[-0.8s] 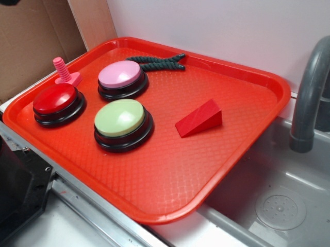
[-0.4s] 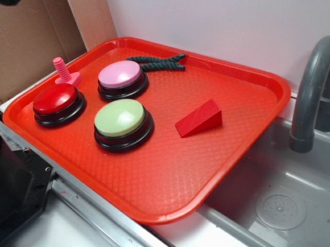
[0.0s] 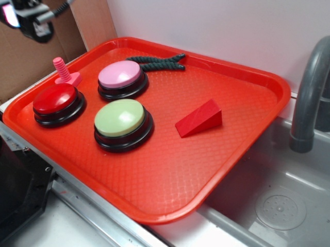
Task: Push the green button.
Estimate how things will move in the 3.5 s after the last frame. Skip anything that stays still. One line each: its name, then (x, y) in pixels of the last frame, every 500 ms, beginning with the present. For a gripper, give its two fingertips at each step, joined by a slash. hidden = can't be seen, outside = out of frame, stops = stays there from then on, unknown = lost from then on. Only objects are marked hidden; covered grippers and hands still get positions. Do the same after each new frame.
robot's right gripper: (29, 34)/(52, 45) (77, 76)/(99, 90) (105, 94)/(133, 110) (109, 98)/(137, 112) (81, 81)/(108, 95) (67, 72)/(94, 87) (61, 64)/(87, 79) (50, 57)/(75, 70)

